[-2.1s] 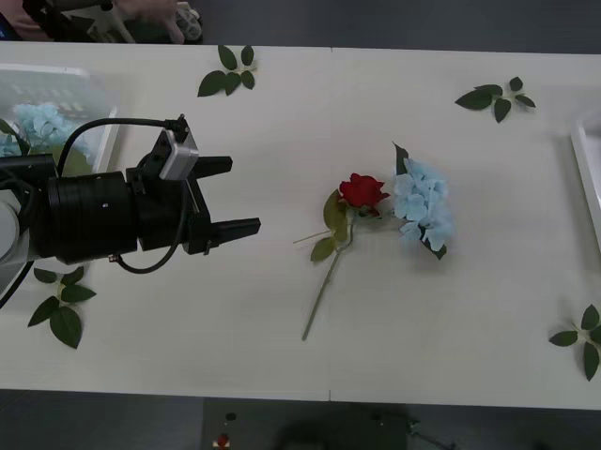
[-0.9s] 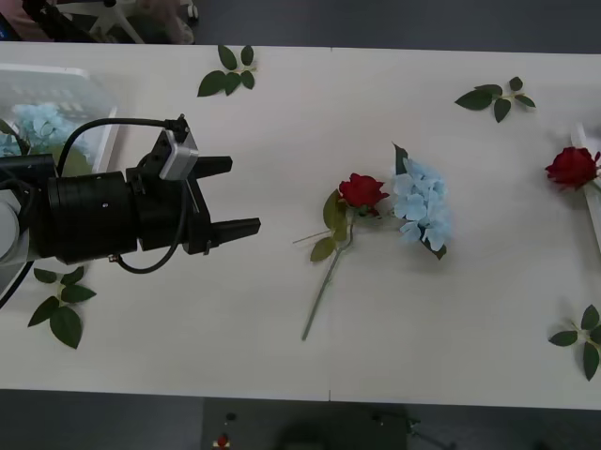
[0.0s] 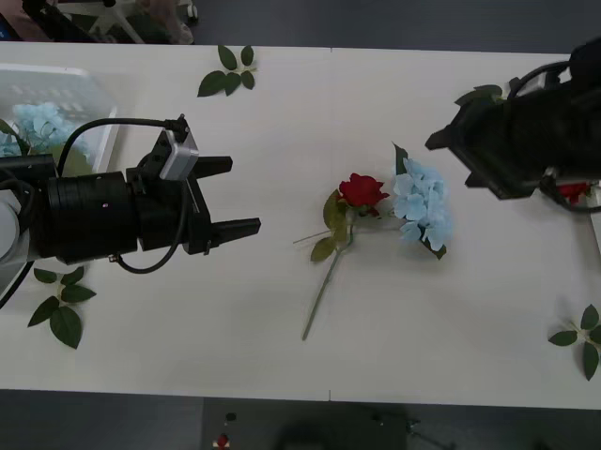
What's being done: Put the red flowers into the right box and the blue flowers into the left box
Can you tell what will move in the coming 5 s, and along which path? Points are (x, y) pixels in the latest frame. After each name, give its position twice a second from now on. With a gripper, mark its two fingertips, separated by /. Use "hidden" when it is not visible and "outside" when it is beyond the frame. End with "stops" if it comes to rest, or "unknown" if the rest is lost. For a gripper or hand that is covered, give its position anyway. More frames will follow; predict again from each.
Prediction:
red rose with leafy stem: (345, 234) (345, 234) (345, 234) (345, 234) (344, 235) (343, 235) (335, 223) (343, 194) (400, 201) (430, 225) (430, 228)
blue hydrangea: (404, 206) (404, 206) (404, 206) (404, 206) (404, 207) (404, 208) (406, 200) (428, 157) (462, 134) (464, 169) (471, 182)
right gripper: (426, 143)/(467, 182) (363, 169)/(391, 221) (366, 180)/(388, 228) (365, 189)/(384, 231) (371, 196)/(385, 226) (376, 203)/(387, 220) (381, 204)/(385, 212) (396, 169)/(399, 175) (439, 139)/(442, 145) (462, 137)/(474, 159) (464, 144)/(492, 180)

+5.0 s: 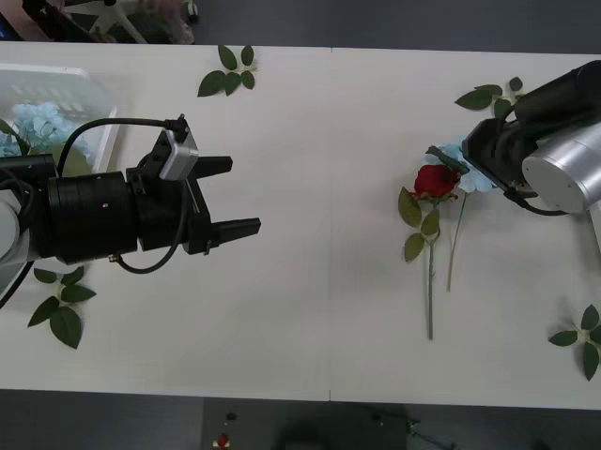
blue hydrangea: (471, 182) (471, 182) (471, 182) (471, 182) (471, 182) (472, 182) (471, 175) (498, 120) (429, 49) (342, 36) (300, 42)
left gripper: (231, 163)/(260, 225) (231, 163)/(260, 225) (231, 163)/(260, 225) (231, 163)/(260, 225) (231, 163)/(260, 225) (231, 163)/(260, 225) (231, 163)/(260, 225) (231, 163)/(260, 225) (231, 163)/(260, 225) (231, 163)/(260, 225) (256, 176)/(286, 218)
right gripper: (464, 144)/(492, 180) (490, 180)/(503, 198) (497, 200)/(503, 218) (454, 198)/(466, 219) (453, 203)/(468, 221) (451, 208)/(458, 215) (450, 201)/(454, 205) (475, 151)/(478, 156) (410, 93)/(411, 98) (317, 74)/(317, 80) (284, 83)/(283, 88)

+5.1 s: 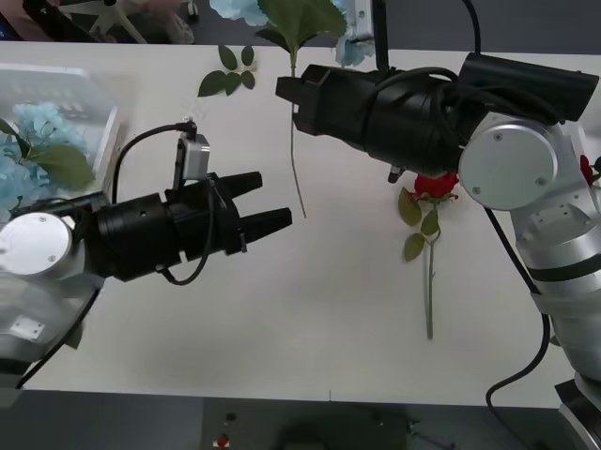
red rose with leafy stem: (430, 228) (430, 228) (430, 228) (430, 228) (430, 228) (430, 228) (430, 228) (430, 228) (428, 228) (434, 214) (447, 192)
blue hydrangea: (291, 43) (285, 52) (285, 51) (268, 54) (167, 65) (32, 114) (28, 165) (57, 173) stops
left gripper: (261, 179)/(291, 217) (293, 155)/(316, 172) (307, 166)/(312, 170) (288, 164)/(293, 168) (167, 173)/(171, 177) (29, 191)/(33, 195) outside outside outside (200, 180)/(218, 210) (229, 187)/(255, 230)
right gripper: (277, 84)/(276, 90) (270, 94)/(269, 98) (270, 94)/(269, 98) (271, 109)/(264, 111) (318, 145)/(305, 146) (395, 193)/(384, 202) (421, 199)/(407, 215) (427, 205)/(405, 218) (430, 211)/(413, 219) (431, 200)/(426, 204) (443, 182)/(439, 186)

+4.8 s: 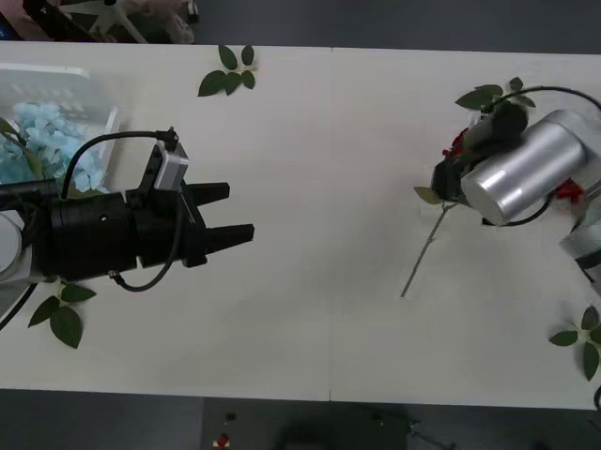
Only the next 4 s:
left gripper: (229, 189)/(254, 232) (229, 183)/(256, 228) (229, 177)/(258, 225) (233, 170)/(263, 222) (238, 162)/(268, 217) stops
right gripper: (443, 182)/(439, 186) outside outside outside outside outside (487, 119)/(465, 162) (398, 157)/(390, 217) (366, 168)/(357, 229)

